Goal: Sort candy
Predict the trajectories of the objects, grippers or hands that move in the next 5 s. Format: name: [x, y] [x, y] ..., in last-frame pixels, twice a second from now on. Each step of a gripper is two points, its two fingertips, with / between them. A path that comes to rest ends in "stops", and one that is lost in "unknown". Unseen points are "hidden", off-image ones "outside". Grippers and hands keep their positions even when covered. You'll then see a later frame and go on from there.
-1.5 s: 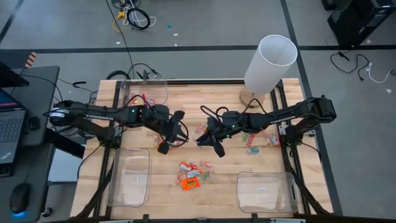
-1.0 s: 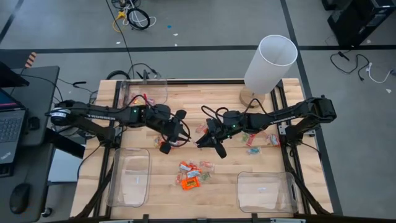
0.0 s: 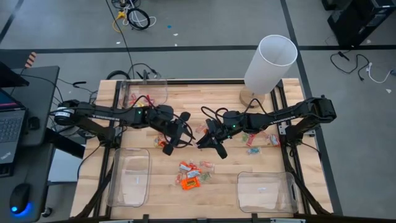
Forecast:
pale pink wrapped candy: [195, 144] [195, 144] [195, 144] [196, 144] [184, 134] [173, 124] hidden hidden hidden hidden hidden
robot's left gripper: [195, 139]/[193, 144] [195, 139]/[193, 144] [194, 141]/[194, 142] [193, 142]/[193, 142] [187, 141]/[187, 141] [172, 123]/[172, 123] [163, 108]/[163, 108] [143, 93]/[143, 93] [131, 87]/[131, 87] [133, 89]/[133, 89] [133, 91]/[133, 91]

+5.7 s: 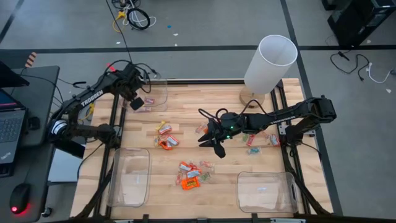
robot's left gripper: [133, 96]/[133, 96] [135, 96]/[135, 96] [135, 95]/[135, 96] [135, 95]/[135, 96] [135, 94]/[136, 95] [136, 92]/[137, 92] [150, 91]/[150, 91] [158, 94]/[158, 94] [159, 96]/[159, 97] stops
robot's right gripper: [199, 146]/[199, 143] [199, 146]/[199, 143] [199, 146]/[199, 143] [199, 146]/[199, 143] [199, 146]/[199, 143] [201, 146]/[200, 143] [209, 143]/[209, 139] [222, 140]/[224, 137] [246, 137]/[249, 134] [250, 134]/[253, 131] [250, 132]/[253, 129]

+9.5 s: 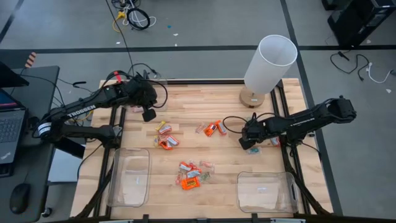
pink and red wrapped candy: hidden hidden hidden hidden hidden hidden [230, 134] [220, 132] [212, 135] [208, 136] [206, 138]
robot's left gripper: [157, 101]/[157, 102] [157, 101]/[157, 102] [157, 101]/[157, 102] [158, 99]/[159, 100] [161, 103]/[161, 104] [162, 106]/[163, 107] [171, 111]/[171, 112] [187, 116]/[187, 117] [196, 121]/[196, 123] [199, 129]/[199, 130] [198, 135]/[196, 140]
robot's right gripper: [249, 142]/[254, 139] [249, 142]/[254, 140] [250, 142]/[254, 140] [249, 142]/[251, 141] [242, 138]/[243, 138] [238, 137]/[239, 136] [226, 131]/[226, 131] [218, 130]/[218, 130] [210, 132]/[210, 132] [204, 136]/[203, 136] [202, 139]/[202, 139]

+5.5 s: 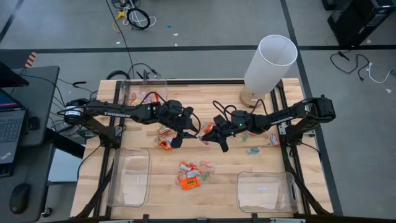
pink and red wrapped candy: [204, 140] [203, 139] [203, 138] [203, 138] [203, 137] [200, 134] [183, 116] [158, 96] hidden hidden hidden
robot's left gripper: [199, 132]/[197, 138] [200, 132]/[198, 137] [200, 132]/[198, 137] [200, 132]/[199, 136] [199, 134]/[199, 134] [198, 134]/[198, 134] [178, 115]/[178, 115] [155, 94]/[155, 94] [140, 89]/[140, 89] [136, 90]/[136, 90] [137, 90]/[137, 90]

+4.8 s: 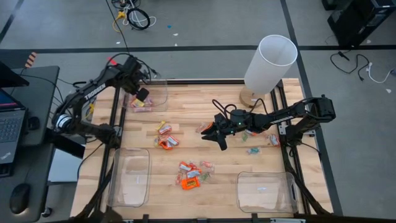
robot's left gripper: [136, 91]/[136, 91] [137, 92]/[137, 92] [137, 91]/[137, 91] [137, 90]/[137, 90] [137, 90]/[137, 90] [136, 89]/[138, 91] [139, 83]/[141, 85] [151, 84]/[152, 86] [159, 107]/[160, 109] [157, 121]/[159, 123] [158, 122]/[159, 124]
robot's right gripper: [202, 138]/[201, 134] [202, 138]/[201, 134] [202, 138]/[201, 134] [202, 138]/[201, 134] [202, 138]/[201, 134] [202, 138]/[201, 134] [201, 138]/[201, 134] [199, 136]/[199, 132] [194, 137]/[193, 132] [195, 135]/[195, 130] [196, 136]/[196, 131]

